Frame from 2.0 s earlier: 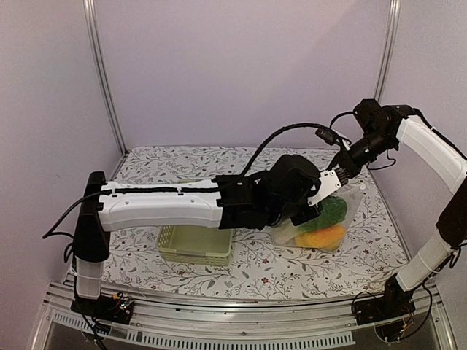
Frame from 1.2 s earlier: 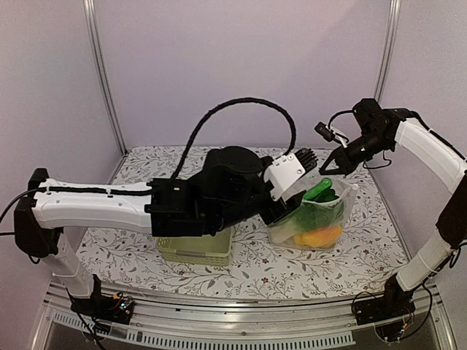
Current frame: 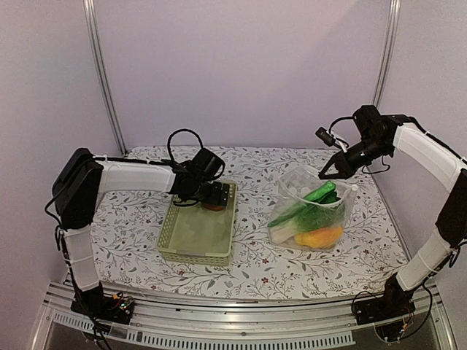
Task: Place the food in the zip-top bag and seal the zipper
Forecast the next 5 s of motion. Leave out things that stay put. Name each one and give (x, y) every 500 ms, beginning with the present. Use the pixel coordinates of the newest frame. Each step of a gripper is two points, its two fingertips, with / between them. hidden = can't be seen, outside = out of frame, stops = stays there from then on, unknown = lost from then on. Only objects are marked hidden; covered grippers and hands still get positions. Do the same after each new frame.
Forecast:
brown potato: (213, 202) hidden hidden hidden (268, 157) (313, 165) (289, 214) (285, 219) stops
robot's left gripper: (198, 193)/(225, 197) (201, 198)/(226, 204) (202, 201)/(224, 206) (199, 185)/(222, 191) (254, 154)/(279, 169) (304, 157)/(326, 178) (305, 160)/(331, 186) (262, 161)/(280, 186) (261, 183)/(272, 204) (278, 185)/(284, 201) (282, 188)/(283, 192)

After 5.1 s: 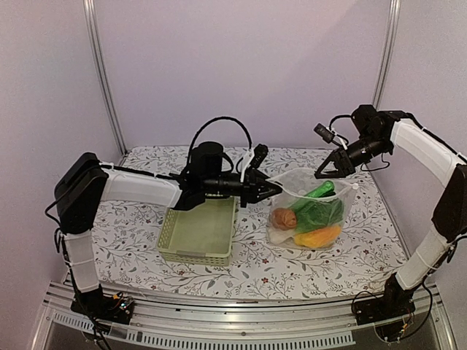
clear zip-top bag: (309, 209) (301, 207) (295, 207) (293, 205) (292, 204) (290, 203) (290, 203) (291, 203) (293, 201) (296, 200) (298, 203)
brown potato: (284, 219) (275, 219) (269, 219) (267, 217) (265, 215) (264, 214) (264, 214) (264, 214) (267, 210) (270, 207) (273, 209)
green cucumber: (305, 202) (297, 199) (292, 197) (290, 195) (289, 194) (288, 194) (288, 194) (288, 193) (291, 191) (294, 190) (298, 192)
leafy green bok choy: (310, 218) (302, 216) (296, 215) (294, 214) (293, 213) (292, 213) (292, 213) (292, 212) (296, 209) (299, 207) (303, 208)
yellow-orange mango: (317, 236) (308, 235) (304, 234) (303, 233) (301, 233) (300, 233) (300, 232) (299, 232) (302, 231) (305, 230) (310, 231)
robot's left gripper: (280, 188)/(281, 190) (272, 187)/(272, 187) (265, 188)/(265, 188) (263, 184)/(263, 184) (264, 182)/(264, 182) (262, 181)/(262, 181) (261, 181)/(261, 181) (260, 183)/(260, 183) (256, 181)/(256, 181) (277, 141)/(291, 161) (319, 156)/(326, 175)
robot's right gripper: (317, 176)/(318, 174) (353, 170)/(354, 166) (353, 194)/(354, 190) (347, 186)/(347, 181) (330, 190)/(329, 183) (326, 194)/(325, 189) (328, 192)/(327, 188) (329, 190)/(329, 187) (332, 184)/(332, 184) (333, 184)/(333, 184) (337, 185)/(337, 185)

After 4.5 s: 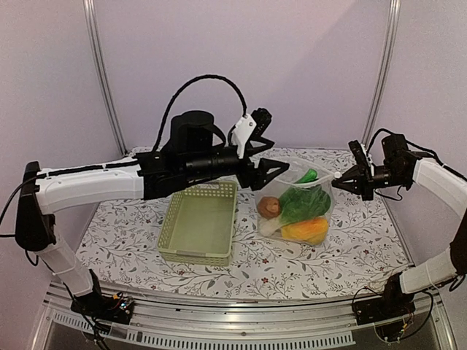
brown potato: (269, 207) (273, 209) (274, 210) (275, 211) (274, 213) (274, 213) (273, 214) (274, 217) (272, 219) (269, 221) (269, 222)
robot's left gripper: (271, 146)/(286, 166) (319, 153)/(326, 171) (336, 170)/(339, 189) (340, 176)/(343, 188) (341, 180)/(342, 187) (339, 179)/(341, 187) (339, 182)/(339, 182) (335, 182)/(335, 183) (329, 182)/(329, 182) (326, 171)/(326, 172) (328, 179)/(329, 179)
robot's right gripper: (333, 183)/(333, 183) (336, 185)/(336, 185) (337, 186)/(337, 186) (337, 187)/(337, 187) (336, 188)/(336, 188) (336, 187)/(336, 187) (335, 187)/(335, 187) (339, 184)/(339, 184) (344, 182)/(343, 177) (336, 188)/(333, 177) (334, 181)/(332, 173)

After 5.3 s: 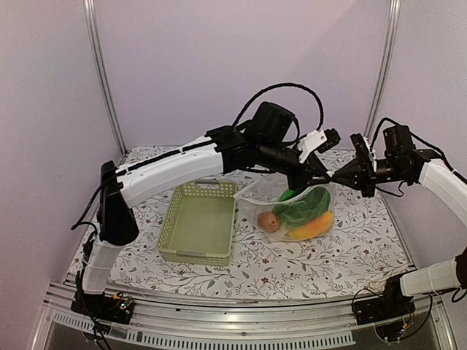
clear zip-top bag: (290, 205) (291, 206) (296, 207) (303, 207) (305, 207) (306, 207) (306, 207) (308, 206) (309, 205) (311, 184) (306, 225)
brown potato: (269, 222) (269, 223) (276, 225) (284, 228) (285, 228) (286, 228) (287, 228) (288, 228) (290, 227) (286, 198) (282, 228)
green cucumber: (291, 194) (292, 194) (296, 195) (301, 198) (301, 200) (302, 201) (302, 201) (303, 200) (304, 199) (303, 176) (301, 235)
leafy green bok choy: (300, 209) (300, 209) (305, 209) (312, 208) (314, 207) (315, 207) (315, 207) (316, 206) (317, 205) (315, 185) (310, 227)
yellow-orange mango: (312, 227) (313, 227) (318, 225) (325, 223) (325, 222) (325, 222) (325, 222) (326, 221) (326, 220) (321, 199) (320, 208)
robot's left gripper: (329, 178)/(330, 182) (329, 178)/(331, 183) (329, 173)/(330, 175) (316, 179)/(317, 180) (300, 187)/(301, 188) (281, 197)/(282, 198) (278, 197)/(279, 198) (274, 199)/(276, 202) (270, 206)/(272, 209) (279, 167)/(279, 167) (272, 227)/(274, 241)
robot's right gripper: (331, 178)/(331, 178) (332, 178)/(332, 178) (334, 175)/(334, 175) (343, 168)/(343, 168) (345, 165)/(345, 165) (346, 165)/(346, 165) (346, 165)/(346, 165) (345, 165)/(345, 165) (346, 165)/(346, 165) (349, 146)/(349, 146) (351, 202)/(351, 191)

